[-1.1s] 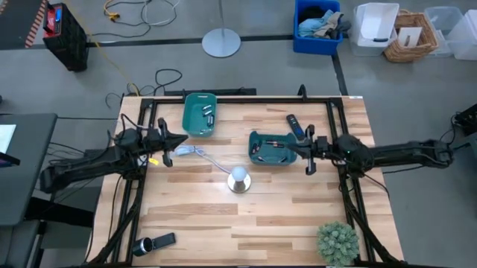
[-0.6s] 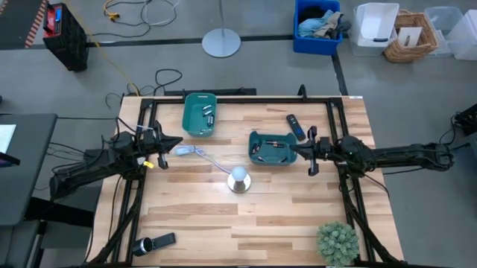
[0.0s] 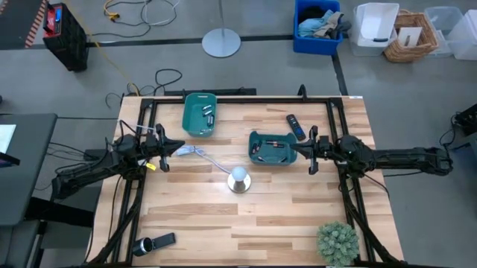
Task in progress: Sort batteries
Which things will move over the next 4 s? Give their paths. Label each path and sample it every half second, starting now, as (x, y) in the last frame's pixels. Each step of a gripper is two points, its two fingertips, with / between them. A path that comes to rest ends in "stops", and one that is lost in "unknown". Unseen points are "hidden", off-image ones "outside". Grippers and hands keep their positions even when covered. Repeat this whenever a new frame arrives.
robot's right gripper: (290, 146)/(290, 146) (292, 148)/(292, 148) (292, 150)/(292, 150) (292, 157)/(292, 156) stops

